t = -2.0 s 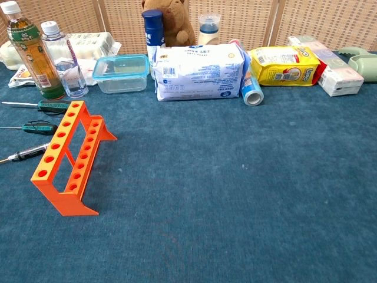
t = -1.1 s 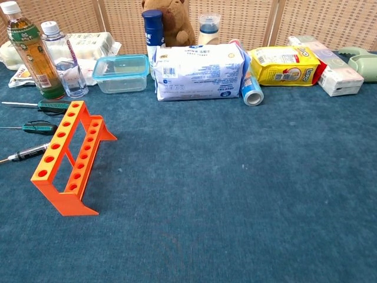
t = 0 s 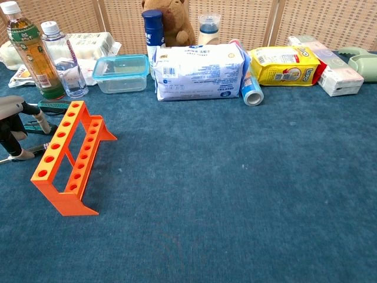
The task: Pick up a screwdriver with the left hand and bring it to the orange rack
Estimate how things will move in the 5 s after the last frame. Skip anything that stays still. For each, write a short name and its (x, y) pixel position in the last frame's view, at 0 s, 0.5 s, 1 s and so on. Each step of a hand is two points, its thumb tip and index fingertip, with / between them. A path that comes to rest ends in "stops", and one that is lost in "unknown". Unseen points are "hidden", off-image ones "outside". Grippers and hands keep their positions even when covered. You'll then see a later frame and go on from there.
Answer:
left robot hand: (32, 156)/(48, 131) (40, 160)/(54, 137) (39, 165)/(55, 139) (36, 166)/(59, 139) (40, 160)/(57, 134) (36, 163)/(53, 139) (36, 170)/(54, 141) (42, 157)/(57, 132) (41, 162)/(61, 138) stops

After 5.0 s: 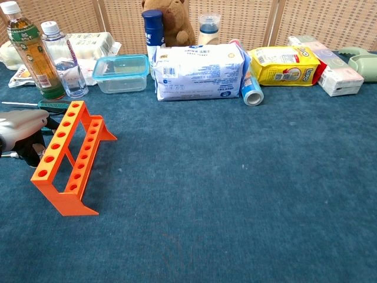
black and silver screwdriver: (27, 154) (25, 153) (22, 146) (14, 131) (7, 114) (3, 81) (3, 49) (22, 38) (35, 42) (43, 45) (42, 47)
left robot hand: (43, 163)/(61, 141) (43, 156)/(54, 141) (40, 150)/(52, 139) (22, 128)/(36, 122) (1, 96)/(13, 88) (0, 68)/(0, 53) outside outside (0, 3)/(16, 0) (11, 5)/(29, 0) (15, 11)/(35, 4)

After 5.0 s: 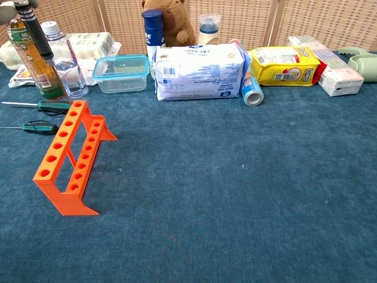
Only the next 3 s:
black and silver screwdriver: (42, 47) (47, 45) (47, 44) (48, 45) (51, 55) (68, 88) (72, 96)
left robot hand: (15, 11)/(35, 4) (18, 8)/(38, 1) (19, 7)/(39, 0) (20, 9)/(40, 3) (23, 18)/(42, 9) (32, 28)/(46, 13) (31, 33)/(46, 4)

